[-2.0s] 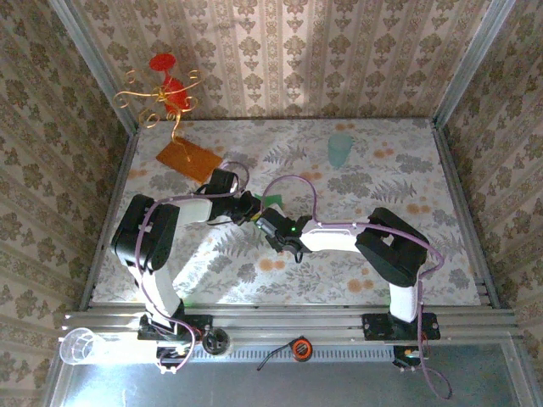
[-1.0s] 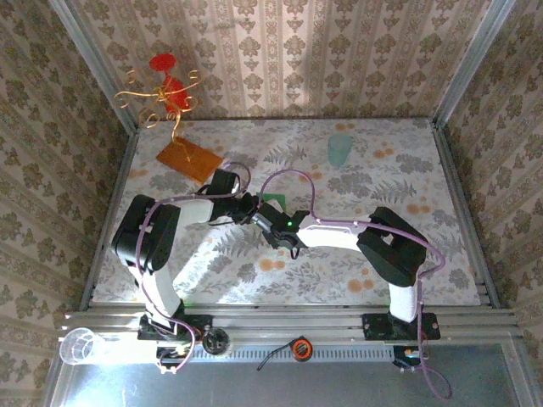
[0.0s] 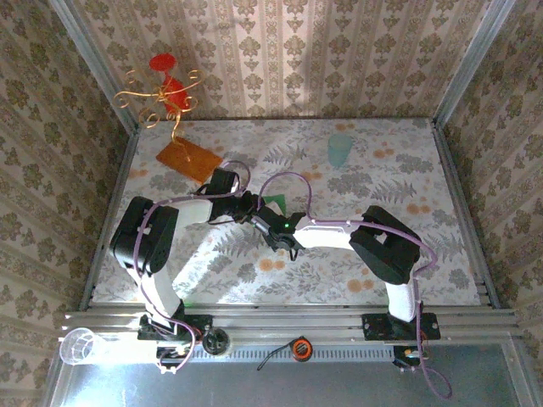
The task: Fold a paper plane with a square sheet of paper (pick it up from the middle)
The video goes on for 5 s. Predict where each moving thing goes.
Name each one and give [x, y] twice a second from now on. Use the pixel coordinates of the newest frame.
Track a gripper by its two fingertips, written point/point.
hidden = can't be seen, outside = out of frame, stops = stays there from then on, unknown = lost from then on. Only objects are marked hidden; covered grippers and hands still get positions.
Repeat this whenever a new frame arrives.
robot's left gripper: [264, 212]/[267, 208] [255, 207]/[260, 202] [248, 211]/[253, 205] [269, 219]/[271, 218] [274, 217]/[275, 216] [277, 217]/[277, 216] [278, 217]/[278, 216] [278, 217]/[279, 216] [278, 217]/[279, 216] [277, 217]/[277, 217] [275, 214]/[275, 214]
robot's right gripper: [280, 232]/[283, 230] [278, 234]/[280, 233] [279, 235]/[280, 234] [279, 237]/[280, 236] [280, 237]/[281, 237] [281, 236]/[282, 236] [283, 238]/[287, 239] [286, 242]/[290, 243] [286, 245]/[289, 245] stops

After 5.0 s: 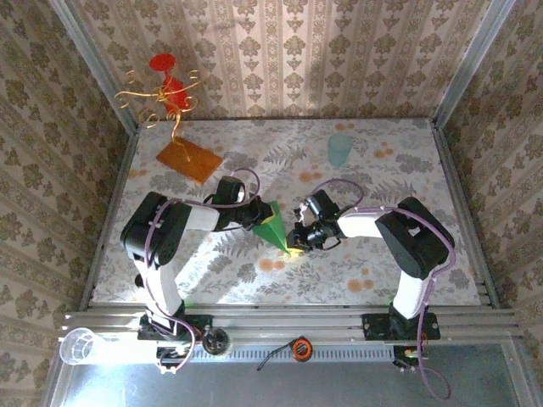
robot's right gripper: [287, 247]/[289, 247] [287, 247]/[289, 247] [287, 247]/[289, 247] [287, 246]/[292, 247] [289, 236]/[294, 238] [274, 233]/[275, 233] [276, 234]/[276, 234] [277, 234]/[278, 234] [279, 236]/[279, 236] [284, 242]/[284, 242] [285, 246]/[286, 246]

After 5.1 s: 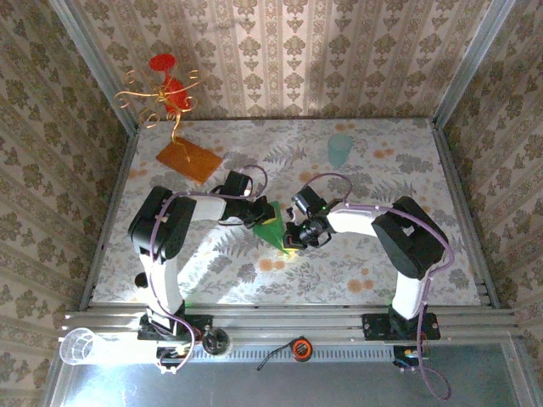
robot's left gripper: [275, 219]/[275, 218] [275, 219]/[275, 218] [275, 218]/[275, 218] [275, 218]/[275, 218] [275, 218]/[276, 218] [274, 210]/[275, 210] [275, 227]/[276, 227] [275, 228]/[276, 228] [269, 215]/[269, 215] [266, 211]/[267, 211] [272, 206]/[272, 206]
robot's right gripper: [286, 247]/[286, 247] [292, 255]/[293, 255] [284, 240]/[285, 240] [279, 238]/[280, 238] [281, 238]/[281, 238] stops

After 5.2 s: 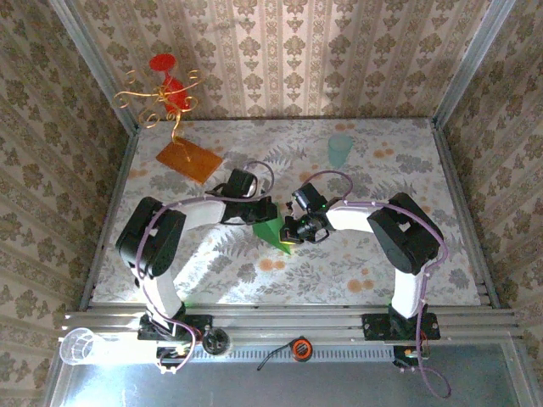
robot's left gripper: [277, 215]/[278, 215] [273, 220]/[274, 219] [265, 212]/[266, 212] [254, 202]/[254, 202] [251, 192]/[251, 192] [274, 218]/[275, 218] [274, 220]/[274, 220] [273, 220]/[274, 220] [273, 220]/[274, 220] [273, 220]/[274, 220] [265, 197]/[274, 194]
robot's right gripper: [284, 241]/[284, 241] [284, 241]/[284, 241] [284, 242]/[285, 242] [285, 242]/[285, 242] [284, 241]/[285, 241] [284, 241]/[284, 241] [284, 241]/[284, 241] [278, 236]/[279, 236] [287, 250]/[288, 251] [294, 258]/[298, 259] [290, 228]/[296, 230]

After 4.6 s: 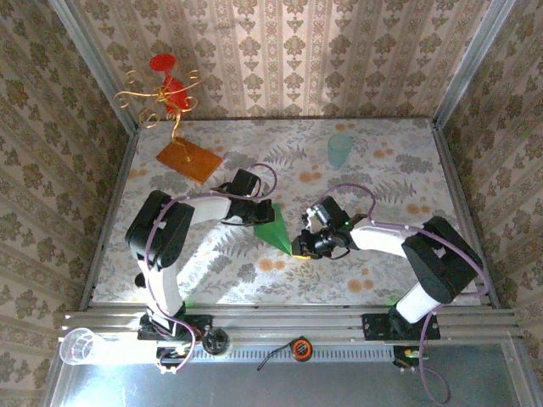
green folded paper: [271, 226] [270, 226] [270, 226] [270, 225] [269, 216] [268, 210] [269, 210] [269, 210] [270, 210] [270, 206] [268, 184]
robot's left gripper: [273, 219]/[274, 219] [256, 195]/[267, 191] [228, 213]/[248, 202] [230, 211]/[249, 200] [247, 225]/[264, 212] [266, 239]/[280, 226] [270, 230]/[279, 221] [272, 226]/[278, 220] [273, 226]/[277, 222] [273, 224]/[274, 223] [267, 205]/[268, 205]
robot's right gripper: [293, 252]/[298, 253] [290, 223]/[296, 225] [283, 223]/[290, 225] [282, 225]/[284, 226] [279, 215]/[280, 216] [277, 208]/[278, 209] [278, 209]/[278, 210] [278, 210]/[279, 211] [279, 210]/[280, 212] [288, 203]/[295, 211] [309, 195]/[322, 203]

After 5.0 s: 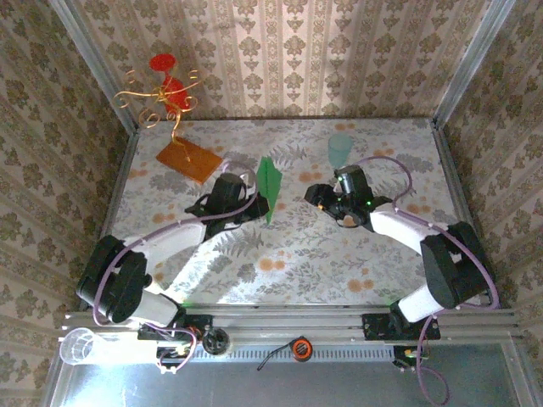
green folded paper: [268, 184] hidden hidden [269, 205] [271, 206] [273, 207] [283, 214] [287, 217] stops
robot's left gripper: [267, 205]/[268, 205] [252, 197]/[252, 197] [257, 212]/[258, 213] [261, 216]/[272, 222] [260, 209]/[272, 209] [262, 210]/[272, 209] [269, 214]/[277, 214] [281, 227]/[287, 227] [280, 227]/[284, 227] stops
robot's right gripper: [308, 195]/[321, 203] [330, 196]/[344, 204] [341, 197]/[355, 206] [340, 199]/[354, 208] [334, 199]/[347, 208] [325, 201]/[338, 209] [316, 204]/[329, 211] [314, 223]/[323, 229] [305, 228]/[310, 232] stops

